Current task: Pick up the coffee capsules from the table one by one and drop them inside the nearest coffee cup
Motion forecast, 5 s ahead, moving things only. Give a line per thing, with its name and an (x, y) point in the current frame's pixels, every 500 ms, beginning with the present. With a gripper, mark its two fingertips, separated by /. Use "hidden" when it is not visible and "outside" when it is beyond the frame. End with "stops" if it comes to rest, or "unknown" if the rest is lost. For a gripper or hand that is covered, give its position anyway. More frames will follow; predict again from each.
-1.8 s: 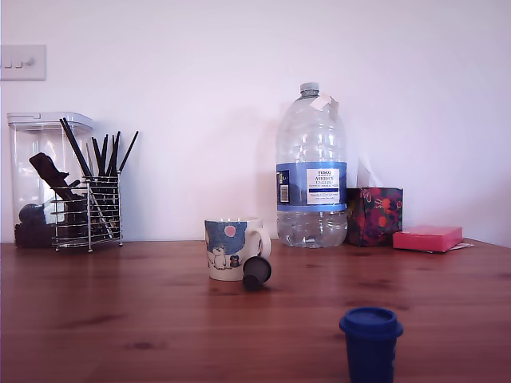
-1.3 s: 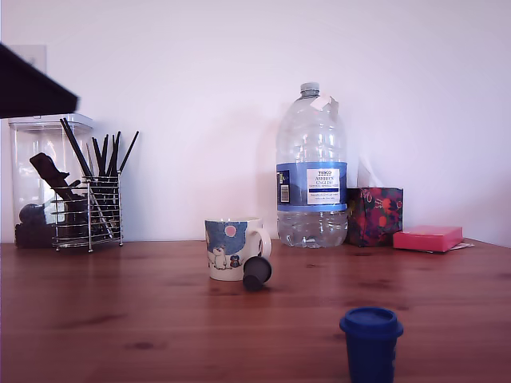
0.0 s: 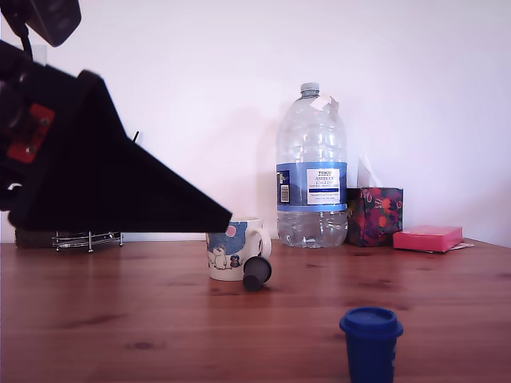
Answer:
blue cup-shaped coffee capsule: (371, 348) (371, 348) (371, 348) (371, 348) (371, 348) (371, 348) (360, 329) (322, 243) (280, 174) (230, 171) (226, 181)
black robot gripper: (229, 222)/(225, 223) (304, 260)/(286, 252) (379, 299)/(347, 282) (446, 335)/(400, 309) (431, 348)/(388, 320) (418, 358)/(380, 331) (400, 338)/(377, 323) (350, 246)/(331, 240) (300, 172)/(284, 173) (249, 169)/(232, 170) (244, 180)/(226, 181)

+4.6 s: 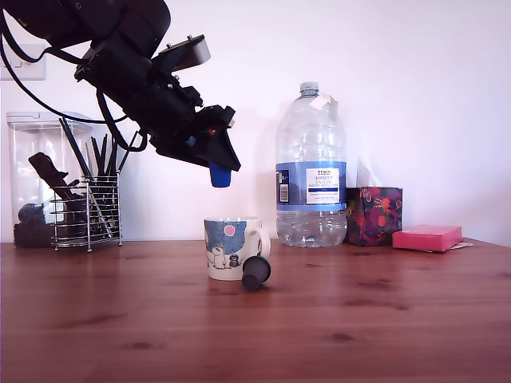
blue cup-shaped coffee capsule: (220, 170) (228, 184) (233, 196) (232, 199) hidden hidden hidden hidden hidden hidden hidden
black robot gripper: (239, 168)/(222, 169) (246, 183)/(227, 184) (250, 196)/(230, 196) (249, 199)/(228, 200) (250, 192)/(228, 193) (247, 165)/(234, 167) (244, 139)/(239, 141) (240, 153)/(237, 155) (236, 177)/(232, 179) (253, 197)/(206, 203) (275, 225)/(216, 230)

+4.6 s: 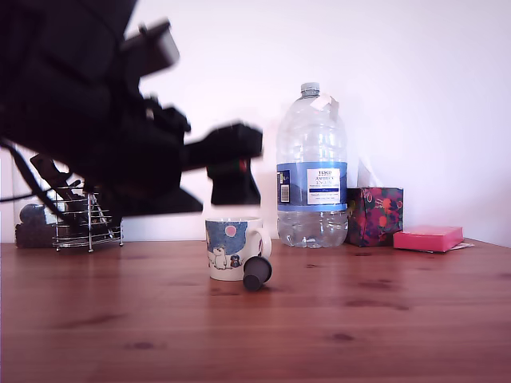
black coffee capsule: (256, 273) (256, 273) (256, 273) (256, 273) (261, 272) (282, 269) (304, 267) (323, 244) (322, 199) (262, 181) (237, 179)
black robot gripper: (257, 201)/(200, 208) (279, 231)/(219, 235) (295, 254)/(236, 257) (291, 258)/(238, 268) (293, 268)/(244, 279) (303, 270)/(268, 280) (313, 272)/(293, 281) (325, 252)/(313, 260) (324, 206)/(310, 213) (263, 188)/(250, 194) (239, 186)/(226, 192)

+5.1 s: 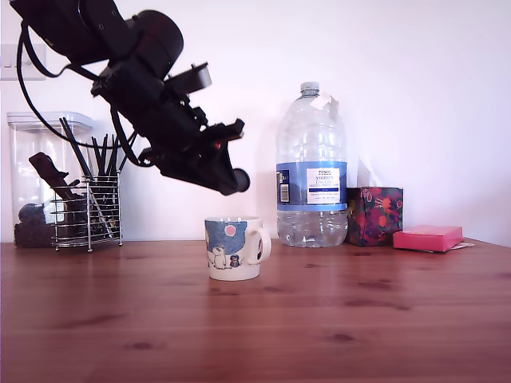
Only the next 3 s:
black coffee capsule: (237, 181) (236, 198) hidden hidden hidden hidden hidden
black robot gripper: (239, 188)/(226, 193) (238, 205)/(226, 210) (238, 208)/(220, 211) (233, 209)/(224, 211) (220, 162)/(214, 164) (110, 148)/(106, 151) (34, 148)/(31, 152)

